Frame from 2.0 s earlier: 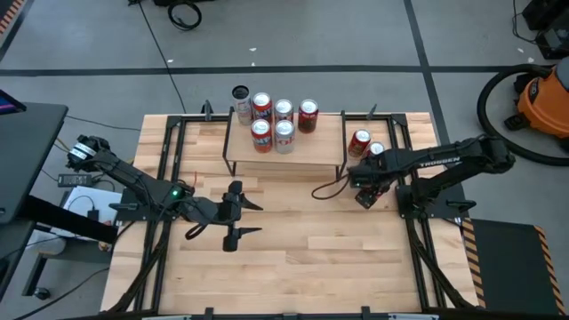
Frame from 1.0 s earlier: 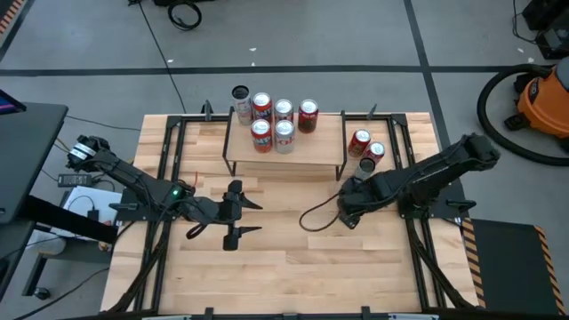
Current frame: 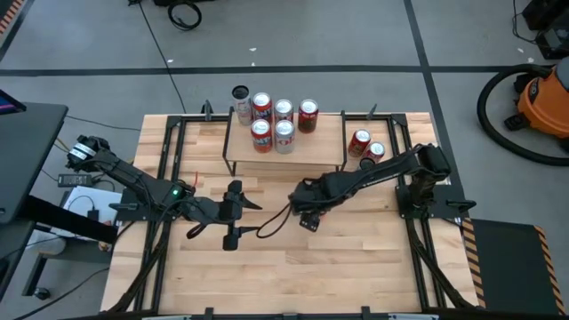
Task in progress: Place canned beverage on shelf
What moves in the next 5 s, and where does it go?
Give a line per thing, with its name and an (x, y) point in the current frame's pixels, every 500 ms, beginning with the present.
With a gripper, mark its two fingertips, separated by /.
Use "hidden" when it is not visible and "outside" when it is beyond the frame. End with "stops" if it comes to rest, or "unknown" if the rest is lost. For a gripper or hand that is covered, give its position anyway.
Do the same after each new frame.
robot's left gripper: (262, 209)/(261, 227) (262, 210)/(261, 228) (261, 209)/(260, 227) (280, 210)/(282, 227) (284, 208)/(285, 224) (283, 207)/(284, 222) (283, 205)/(284, 220) (281, 203)/(283, 217) (286, 193)/(292, 206) (295, 194)/(302, 207) (293, 191)/(300, 204)
robot's right gripper: (308, 216)/(317, 196) (304, 212)/(314, 192) (310, 209)/(319, 189) (326, 215)/(337, 194) (337, 218)/(350, 199) (333, 213)/(347, 195) (324, 209)/(337, 191) (331, 210)/(344, 191) (333, 201)/(348, 186) (322, 207)/(335, 190) (318, 224)/(328, 205)

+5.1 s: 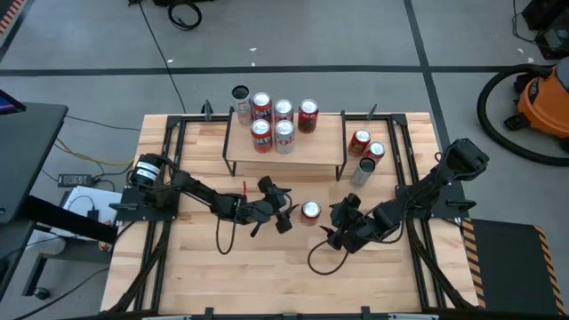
robot's left gripper: (291, 191)/(298, 204) (289, 214)/(290, 228) (292, 198)/(298, 211) (293, 190)/(300, 203) (294, 204)/(298, 217) (293, 195)/(299, 208) (290, 205)/(294, 219) (290, 202)/(295, 216) (280, 211)/(283, 227) (271, 222)/(273, 238) (268, 226)/(270, 242)
robot's right gripper: (320, 226)/(329, 207) (323, 223)/(333, 205) (322, 208)/(335, 191) (319, 223)/(329, 205) (318, 209)/(330, 192) (316, 221)/(326, 203) (319, 215)/(330, 197) (316, 219)/(325, 201) (317, 223)/(325, 203) (318, 203)/(324, 181) (306, 222)/(306, 199)

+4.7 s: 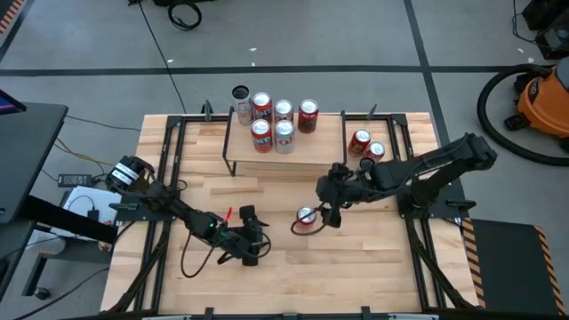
red soda can: (306, 219) hidden hidden hidden hidden (316, 175) (321, 149) (325, 133) (328, 118) stops
robot's left gripper: (269, 225)/(270, 241) (270, 221)/(273, 236) (274, 211)/(279, 225) stops
robot's right gripper: (315, 209)/(319, 187) (300, 225)/(298, 202) (301, 226)/(300, 203) (300, 226)/(300, 205) (304, 217)/(304, 198) (314, 188)/(313, 168) (318, 149)/(318, 129) (326, 122)/(328, 105) stops

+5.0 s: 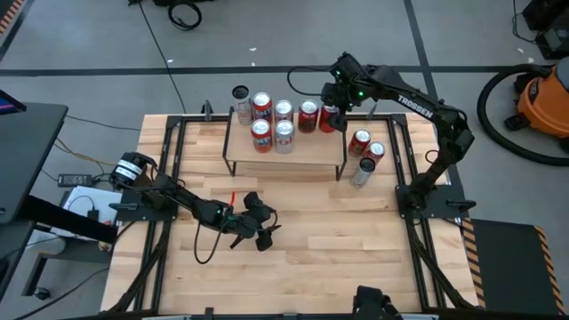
robot's right gripper: (323, 123)/(326, 105) (322, 123)/(326, 103) (321, 117)/(325, 96) (324, 119)/(328, 97) (331, 118)/(337, 95) (352, 120)/(363, 96) (358, 133)/(371, 112) (362, 143)/(376, 124) (362, 161)/(374, 142) (364, 169)/(373, 150) (361, 172)/(369, 152)

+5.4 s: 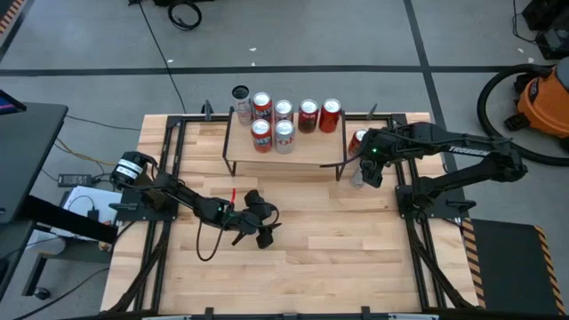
tall silver can with black top: (363, 172) (363, 172) (363, 172) (363, 172) (363, 172) (360, 172) (354, 184) (345, 197) (333, 208) stops
robot's right gripper: (361, 172)/(369, 152) (361, 173)/(369, 153) (360, 175)/(368, 155) (359, 176)/(366, 155) (359, 174)/(366, 153) (360, 177)/(365, 158) (357, 186)/(361, 171) (343, 202)/(345, 187) (331, 215)/(330, 199) (327, 217)/(325, 200) (327, 217)/(324, 200)

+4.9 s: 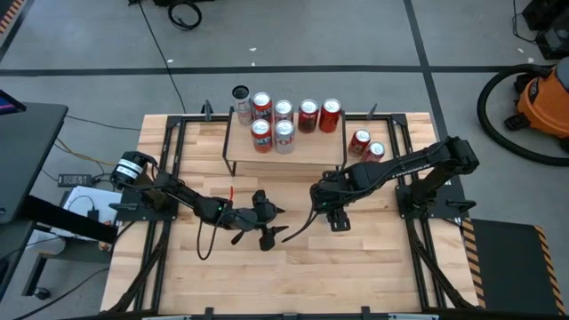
robot's left gripper: (285, 212)/(288, 226) (285, 212)/(289, 226) (288, 212)/(291, 226) (287, 212)/(291, 227) (288, 212)/(291, 226) (288, 193)/(295, 206) (303, 188)/(311, 201) (311, 190)/(319, 203) (310, 205)/(317, 219) (307, 189)/(315, 201) (309, 203)/(316, 217)
robot's right gripper: (327, 217)/(325, 200) (326, 219)/(323, 198) (323, 213)/(320, 191) (331, 200)/(330, 177) (346, 200)/(349, 178) (351, 206)/(354, 185) (346, 211)/(348, 191) (337, 215)/(340, 195) (335, 205)/(339, 185) (335, 220)/(337, 200) (332, 212)/(334, 192)

